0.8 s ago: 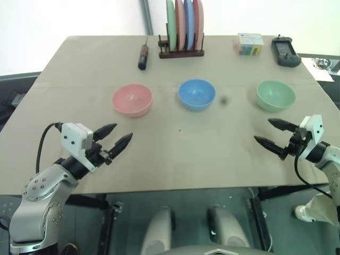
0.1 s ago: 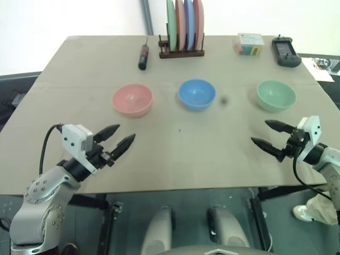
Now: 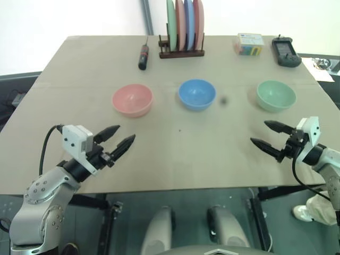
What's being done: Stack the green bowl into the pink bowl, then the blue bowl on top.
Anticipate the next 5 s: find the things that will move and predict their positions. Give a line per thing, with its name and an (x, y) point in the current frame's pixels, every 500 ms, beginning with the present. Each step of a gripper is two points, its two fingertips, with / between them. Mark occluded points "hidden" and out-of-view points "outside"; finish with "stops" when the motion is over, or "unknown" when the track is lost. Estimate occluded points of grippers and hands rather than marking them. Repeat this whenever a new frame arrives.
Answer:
pink bowl: (133, 100) (133, 100) (133, 100) (132, 99) (136, 101) (147, 103) (175, 117) (193, 127) stops
green bowl: (276, 96) (276, 96) (276, 96) (276, 96) (277, 96) (279, 97) (280, 97) (280, 97) (278, 96) (263, 98) (229, 104)
left gripper: (120, 125)/(135, 134) (121, 109)/(136, 118) (128, 100)/(143, 109) (140, 96)/(154, 106) (149, 99)/(160, 108) (156, 110)/(164, 115) (178, 130)/(184, 134) (192, 112)/(201, 130) (171, 103)/(183, 126) (152, 114)/(163, 134) (148, 115)/(160, 136)
right gripper: (264, 122)/(250, 138) (255, 113)/(241, 132) (251, 110)/(238, 130) (252, 112)/(240, 132) (253, 113)/(240, 133) (254, 112)/(241, 132) (254, 111)/(241, 131) (260, 104)/(244, 122) (266, 96)/(250, 112) (255, 100)/(241, 114) (227, 113)/(216, 126)

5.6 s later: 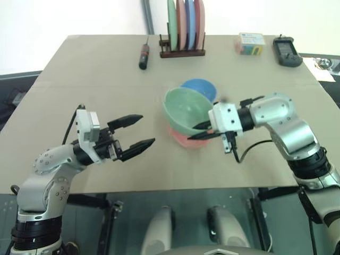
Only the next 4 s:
green bowl: (189, 111) (189, 120) (192, 126) stops
blue bowl: (197, 95) (197, 94) (196, 94) (196, 94) (203, 89) (192, 71) (192, 112) (194, 122) (194, 122)
left gripper: (143, 116)/(156, 139) (132, 107)/(148, 128) (119, 96)/(139, 113) (101, 95)/(125, 110) (97, 96)/(121, 110) (103, 93)/(127, 108) (117, 94)/(137, 110) (112, 111)/(132, 126) (107, 125)/(126, 145)
right gripper: (192, 128)/(186, 139) (195, 108)/(191, 123) (200, 80)/(198, 100) (202, 91)/(202, 108) (202, 100)/(201, 108) (197, 88)/(194, 97) (196, 108)/(203, 128) (234, 106)/(234, 132) (268, 114)/(264, 140)

